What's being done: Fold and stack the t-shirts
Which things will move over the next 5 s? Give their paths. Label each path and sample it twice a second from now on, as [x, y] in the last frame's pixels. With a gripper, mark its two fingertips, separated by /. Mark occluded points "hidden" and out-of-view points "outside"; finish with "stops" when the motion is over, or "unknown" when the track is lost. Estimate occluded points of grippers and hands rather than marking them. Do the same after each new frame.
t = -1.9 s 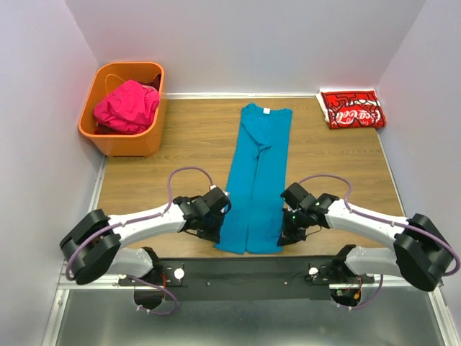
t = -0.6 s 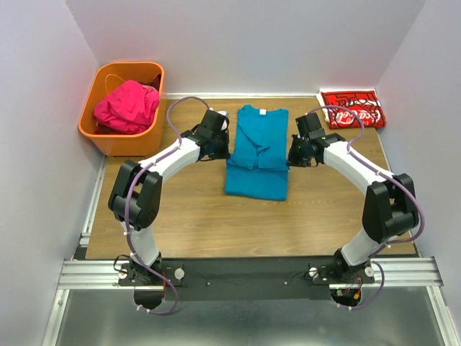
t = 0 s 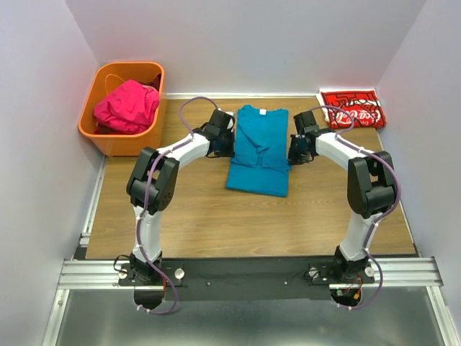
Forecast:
teal t-shirt: [260, 152] [260, 152] [260, 152] [253, 161] [248, 167] [246, 170] [244, 173] stops
robot's left gripper: [233, 155]/[233, 155] [226, 152]/[236, 152] [243, 184]/[243, 184] [237, 193]/[237, 193] [228, 202]/[228, 202] [227, 204]/[227, 204] [223, 209]/[223, 209] [224, 195]/[224, 195] [219, 212]/[219, 212] [215, 203]/[216, 203] [208, 200]/[209, 200]
robot's right gripper: [290, 164]/[290, 164] [285, 149]/[290, 150] [262, 165]/[262, 165] [263, 160]/[263, 160] [249, 152]/[250, 152] [232, 183]/[233, 183] [247, 143]/[248, 142] [246, 185]/[247, 184] [262, 213]/[263, 213] [250, 197]/[251, 198] [232, 215]/[234, 216]

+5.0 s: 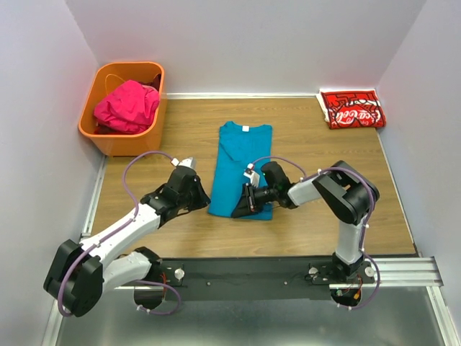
teal t-shirt: [243, 173] [243, 171] [243, 171] [243, 171] [243, 171] [243, 171] [243, 171] [243, 173] [241, 183] [239, 190] [241, 180]
robot's left gripper: [208, 200]/[209, 200] [214, 206]/[214, 206] [212, 212]/[212, 212] [200, 199]/[218, 197] [200, 201]/[218, 201] [201, 204]/[218, 204] [202, 203]/[218, 204] [207, 208]/[217, 209] [216, 210]/[217, 211] [218, 245]/[218, 245] [216, 191]/[216, 191]
robot's right gripper: [232, 215]/[234, 216] [234, 205]/[236, 206] [254, 214]/[257, 215] [265, 198]/[276, 199] [270, 213]/[281, 213] [268, 216]/[276, 216] [268, 217]/[268, 217] [268, 217]/[268, 217] [268, 217]/[268, 217] [280, 241]/[280, 241] [276, 183]/[276, 183]

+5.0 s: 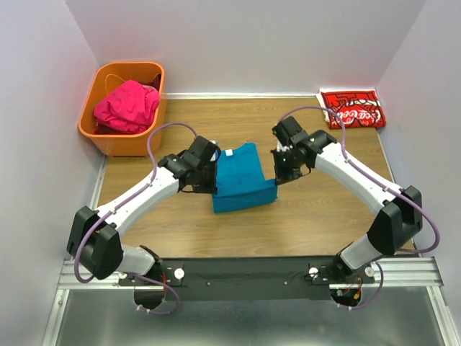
teal t-shirt: [241, 180] [238, 168] [236, 160] [237, 164] [249, 209] [247, 194] [248, 178] [247, 178] [246, 187] [234, 212] [234, 193]
robot's left gripper: [216, 191]/[216, 191] [209, 169]/[209, 169] [208, 154]/[208, 154] [213, 186]/[213, 186] [219, 245]/[219, 245] [217, 189]/[217, 189] [228, 159]/[228, 159] [230, 155]/[230, 155] [220, 201]/[220, 201] [218, 219]/[218, 219] [209, 170]/[209, 170]
robot's right gripper: [276, 183]/[276, 183] [270, 159]/[270, 159] [266, 143]/[266, 143] [276, 188]/[276, 188] [284, 239]/[284, 239] [277, 189]/[277, 189] [279, 178]/[279, 178] [277, 180]/[277, 180] [270, 214]/[270, 214] [259, 231]/[259, 231] [267, 176]/[267, 176]

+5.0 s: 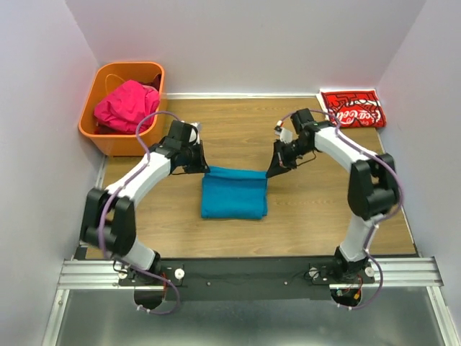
robot's left gripper: [209, 170]/[209, 170] [203, 173]/[210, 172] [207, 160]/[210, 160] [217, 166]/[217, 166] [210, 160]/[216, 159] [214, 205]/[214, 205] [207, 197]/[212, 196] [201, 204]/[203, 203] [220, 180]/[239, 183] [255, 206]/[269, 220] [254, 213]/[260, 220]
robot's right gripper: [267, 176]/[267, 176] [262, 173]/[269, 175] [257, 155]/[265, 157] [250, 165]/[253, 168] [250, 159]/[253, 162] [244, 211]/[246, 212] [244, 199]/[247, 201] [229, 206]/[233, 208] [257, 170]/[272, 173] [296, 172]/[318, 177] [298, 181]/[320, 186]

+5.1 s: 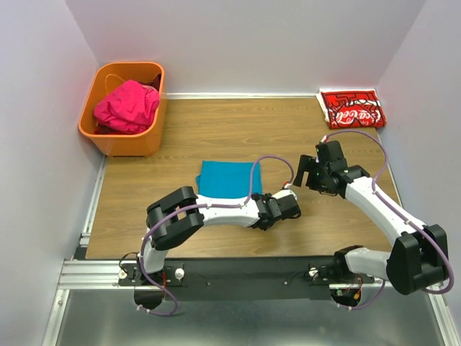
teal t-shirt: [230, 189] [229, 188] [230, 187] [233, 185] [260, 156] [292, 129] [320, 113] [339, 106] [343, 107] stops
robot's left gripper: [255, 214]/[259, 218] [253, 214]/[253, 214] [257, 207]/[257, 207] [262, 202]/[263, 203] [238, 155]/[258, 162] [192, 169]/[211, 170] [196, 171]/[215, 173] [199, 174]/[217, 175] [200, 175]/[218, 176] [197, 168]/[216, 169] [173, 146]/[195, 144]
robot's right gripper: [295, 183]/[316, 188] [277, 185]/[293, 192] [253, 192]/[261, 199] [249, 196]/[249, 196] [272, 164]/[272, 164] [313, 122]/[313, 122] [348, 104]/[349, 104] [360, 108]/[360, 108] [363, 112]/[364, 112] [364, 105]/[383, 107] [373, 80]/[398, 89]

